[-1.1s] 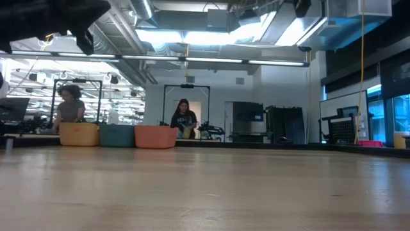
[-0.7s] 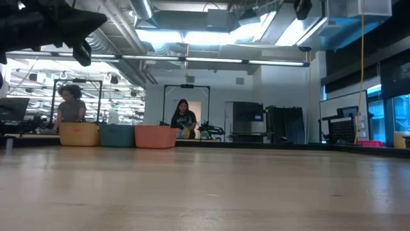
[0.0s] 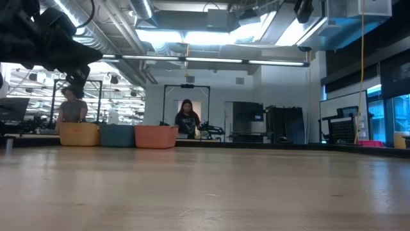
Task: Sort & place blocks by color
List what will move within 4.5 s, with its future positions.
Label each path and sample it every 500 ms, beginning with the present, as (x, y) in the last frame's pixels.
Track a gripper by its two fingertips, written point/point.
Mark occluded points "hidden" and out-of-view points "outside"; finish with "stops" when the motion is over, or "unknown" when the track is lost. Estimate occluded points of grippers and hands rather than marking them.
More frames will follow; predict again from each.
robot's right gripper: outside outside outside (326, 26)/(326, 26) (316, 56)/(316, 56) (314, 63)/(314, 64) (317, 61)/(316, 62) (322, 60)/(321, 61) stops

